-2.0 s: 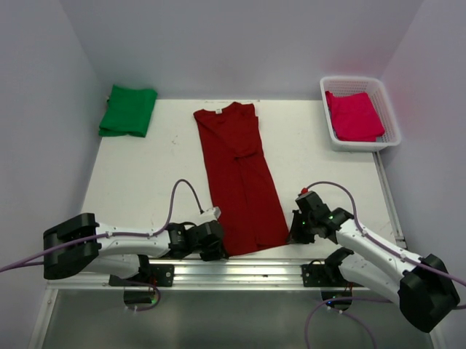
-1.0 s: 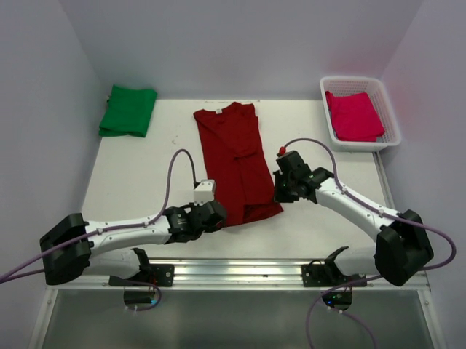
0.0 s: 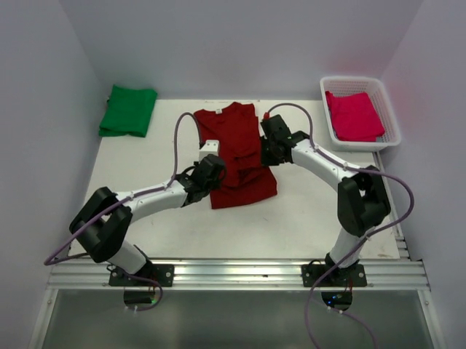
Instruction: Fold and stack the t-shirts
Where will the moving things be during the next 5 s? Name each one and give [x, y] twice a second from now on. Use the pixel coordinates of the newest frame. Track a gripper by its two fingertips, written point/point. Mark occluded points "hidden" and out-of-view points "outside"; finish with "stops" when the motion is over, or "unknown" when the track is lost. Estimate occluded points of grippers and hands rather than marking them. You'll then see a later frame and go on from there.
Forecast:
dark red t-shirt: [236, 155] [235, 152] [235, 150] [235, 150] [235, 150] [235, 150] [234, 151] [234, 151] [231, 161] [225, 176] [221, 176]
robot's left gripper: [212, 177]/[212, 177] [193, 153]/[214, 150] [184, 140]/[208, 135] [197, 192]/[217, 192] [209, 190]/[225, 189] [217, 191]/[223, 190] [208, 194]/[221, 191] [224, 195]/[227, 194] [224, 198]/[224, 198] [205, 225]/[205, 225] [196, 207]/[196, 207]
robot's right gripper: [264, 164]/[264, 164] [249, 132]/[269, 133] [268, 131]/[291, 133] [276, 178]/[282, 179] [268, 183]/[281, 185] [270, 185]/[279, 186] [270, 184]/[279, 186] [271, 184]/[276, 184] [273, 188]/[273, 188] [263, 211]/[263, 211] [262, 205]/[262, 205]

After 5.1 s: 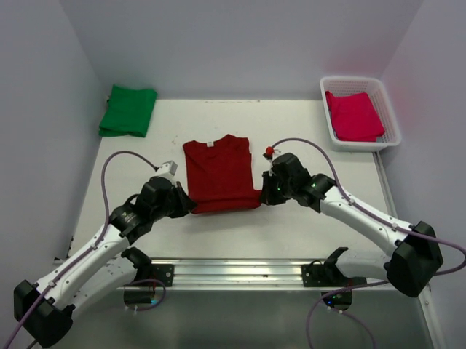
dark red t-shirt: [221, 174] [219, 170] [218, 163] [219, 151] [217, 145] [217, 145] [217, 145] [221, 145] [223, 145] stops
robot's left gripper: [195, 204]/[195, 204] [192, 190]/[192, 190] [192, 163]/[192, 163] [175, 130]/[193, 121] [169, 119]/[188, 111] [178, 147]/[194, 140] [182, 148]/[196, 141] [195, 146]/[208, 141] [199, 147]/[212, 142] [201, 147]/[216, 141] [208, 145]/[219, 140]
robot's right gripper: [261, 199]/[261, 199] [252, 172]/[252, 172] [246, 146]/[246, 146] [229, 119]/[250, 117] [244, 120]/[266, 120] [244, 143]/[264, 142] [241, 141]/[259, 141] [241, 144]/[253, 144] [246, 148]/[251, 148] stops

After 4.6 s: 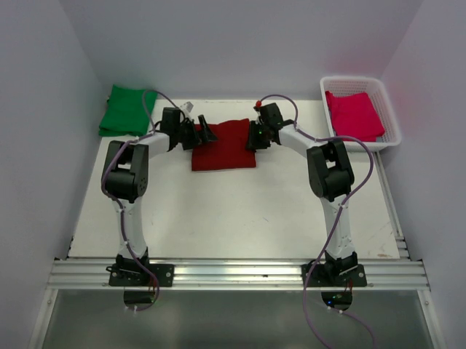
dark red t-shirt: [224, 145] [226, 145] [227, 147] [215, 138] [188, 110] [161, 82] [132, 74] [126, 87] [132, 107] [130, 112] [128, 115]
robot's left gripper: [201, 147]/[216, 141] [211, 146]/[218, 143] [218, 151]/[218, 151] [204, 132]/[205, 132] [179, 114]/[179, 114] [153, 73]/[153, 72] [121, 62]/[121, 62] [118, 75]/[118, 74] [128, 109]/[128, 108] [119, 113]/[119, 112] [118, 114]/[118, 113]
robot's right gripper: [247, 148]/[251, 148] [248, 148]/[251, 148] [248, 149]/[251, 149] [250, 139]/[270, 141] [259, 153]/[280, 154] [265, 170]/[286, 171] [269, 180]/[291, 181] [267, 180]/[289, 180] [265, 179]/[287, 179] [264, 184]/[285, 184] [263, 184]/[284, 184]

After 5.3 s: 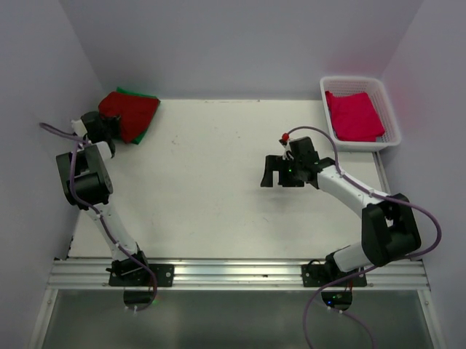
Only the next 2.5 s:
dark red t-shirt: [128, 116] [129, 120] [130, 123] [131, 124] stops
robot's left gripper: [119, 118]/[119, 117] [115, 132]/[113, 112] [117, 122]/[116, 103] [133, 121]/[133, 121] [137, 129]/[138, 121] [168, 100]/[185, 102]
robot's right gripper: [262, 185]/[282, 184] [260, 186]/[280, 185] [260, 185]/[280, 184] [263, 184]/[283, 183] [266, 184]/[287, 183] [276, 162]/[300, 160]

